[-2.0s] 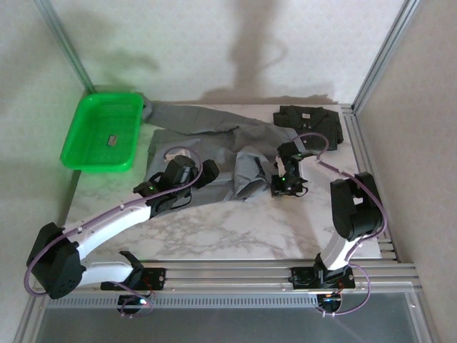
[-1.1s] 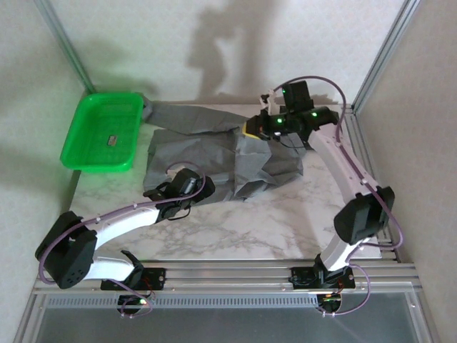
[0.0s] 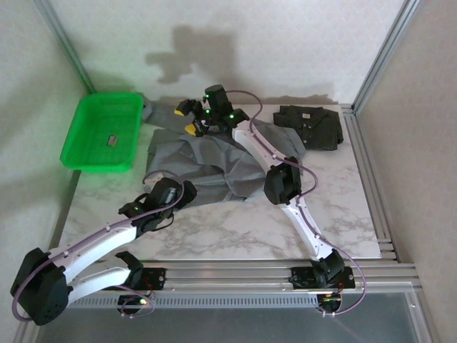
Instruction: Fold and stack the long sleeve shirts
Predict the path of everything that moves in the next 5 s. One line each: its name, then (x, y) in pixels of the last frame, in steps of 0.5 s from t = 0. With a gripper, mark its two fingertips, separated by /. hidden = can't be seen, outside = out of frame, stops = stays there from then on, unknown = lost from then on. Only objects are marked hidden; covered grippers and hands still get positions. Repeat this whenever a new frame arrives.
gray long sleeve shirt: (216, 156) (216, 156) (216, 156) (216, 156) (216, 156) (217, 156) (218, 157) (220, 158) (220, 159) (221, 164) (233, 171)
robot's left gripper: (169, 202)/(189, 188) (154, 216)/(172, 198) (153, 218)/(170, 199) (153, 218)/(169, 201) (153, 218)/(168, 201) (152, 219)/(168, 202) (152, 219)/(167, 202) (152, 219)/(167, 202) (152, 219)/(164, 206) (154, 215)/(154, 215) (153, 215)/(154, 214)
robot's right gripper: (177, 112)/(186, 127) (273, 138)/(291, 151) (291, 174)/(303, 183) (289, 165)/(298, 174) (287, 169)/(295, 178) (292, 172)/(292, 173) (305, 185)/(305, 185) (307, 167)/(312, 175) (305, 173)/(311, 181) (309, 191)/(309, 192) (319, 217)/(320, 218)

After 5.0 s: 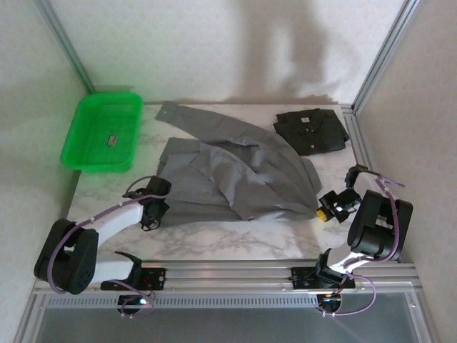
robot's left gripper: (153, 215)/(154, 214) (138, 178)/(154, 156) (182, 180)/(194, 169) (168, 186)/(181, 171) (169, 154)/(186, 137) (194, 146)/(206, 142) (199, 146)/(210, 145) (199, 145)/(210, 147) (203, 147)/(211, 149) (206, 155)/(206, 155) (197, 135)/(207, 139)
robot's right gripper: (319, 217)/(320, 218) (324, 189)/(338, 205) (296, 185)/(301, 191) (302, 186)/(308, 192) (303, 160)/(314, 172) (280, 167)/(293, 176) (282, 176)/(295, 185) (282, 180)/(296, 188) stops

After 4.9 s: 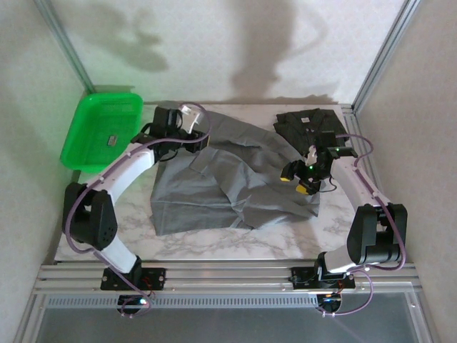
robot's left gripper: (199, 135)/(207, 139) (201, 146)/(209, 150) (203, 143)/(211, 148) (209, 149)/(210, 150) (207, 136)/(207, 136) (209, 132)/(209, 132) (202, 134)/(202, 135) (206, 142)/(206, 142) (200, 164)/(201, 164) (188, 183)/(189, 183) (197, 204)/(197, 204)
robot's right gripper: (283, 179)/(296, 189) (282, 184)/(295, 193) (281, 189)/(295, 197) (281, 190)/(294, 198) (276, 187)/(279, 188) (274, 189)/(274, 189) (290, 191)/(290, 191) (294, 208)/(294, 208) (302, 213)/(302, 213) (305, 214)/(305, 214) (310, 205)/(310, 205)

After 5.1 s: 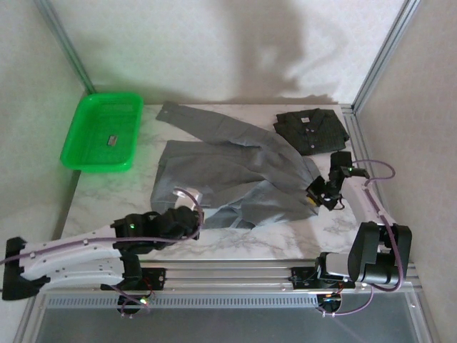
robot's left gripper: (202, 212)/(202, 212) (190, 232)/(191, 232) (158, 232)/(158, 232) (161, 225)/(175, 219) (163, 235)/(184, 215) (178, 207)/(198, 190) (183, 208)/(197, 203) (187, 206)/(197, 203) (186, 211)/(190, 209) (189, 205)/(189, 205) (181, 237)/(186, 234)
robot's right gripper: (310, 200)/(310, 200) (308, 194)/(308, 194) (304, 195)/(304, 195) (302, 195)/(302, 195) (300, 197)/(300, 198) (280, 199)/(281, 200) stops

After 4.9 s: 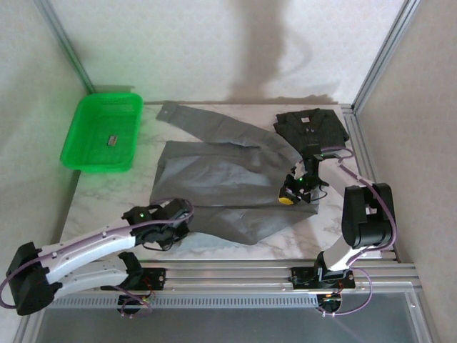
gray long sleeve shirt: (232, 182) (231, 185) (233, 184) (236, 182) (236, 182) (236, 182) (235, 178) (235, 173) stops
robot's left gripper: (181, 233)/(182, 233) (177, 246)/(195, 234) (173, 230)/(190, 216) (182, 221)/(200, 210) (184, 257)/(203, 250) (183, 248)/(195, 241) (183, 225)/(184, 225) (194, 181)/(195, 181) (193, 173)/(194, 173) (193, 173)/(194, 173) (183, 172)/(183, 172)
robot's right gripper: (280, 200)/(281, 201) (279, 199)/(280, 200) (271, 192)/(271, 192) (276, 175)/(276, 175) (276, 173)/(277, 175) (276, 173)/(277, 175) (276, 172)/(281, 178) (304, 165)/(316, 175) (307, 198)/(315, 207) (309, 205)/(310, 207) (314, 198)/(314, 198)

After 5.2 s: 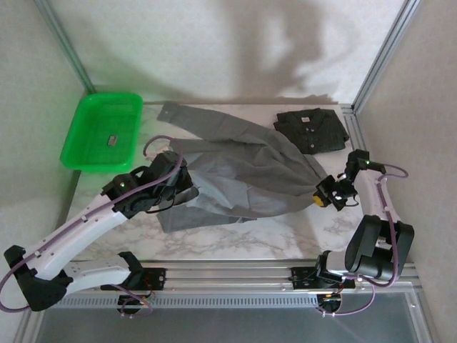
robot's left gripper: (185, 175)/(185, 175) (183, 179)/(183, 179) (179, 191)/(179, 191) (179, 199)/(179, 199) (180, 209)/(180, 209) (169, 216)/(181, 211) (167, 222)/(187, 206) (173, 232)/(189, 219) (176, 219)/(176, 219) (153, 235)/(160, 229) (186, 177)/(195, 170)
robot's right gripper: (315, 201)/(315, 201) (315, 188)/(315, 188) (312, 183)/(312, 183) (312, 184)/(314, 186) (314, 188)/(317, 190) (314, 188)/(320, 193) (316, 174)/(333, 186) (304, 190)/(310, 194) (306, 198)/(314, 202) (305, 216)/(314, 222) (302, 172)/(310, 176)

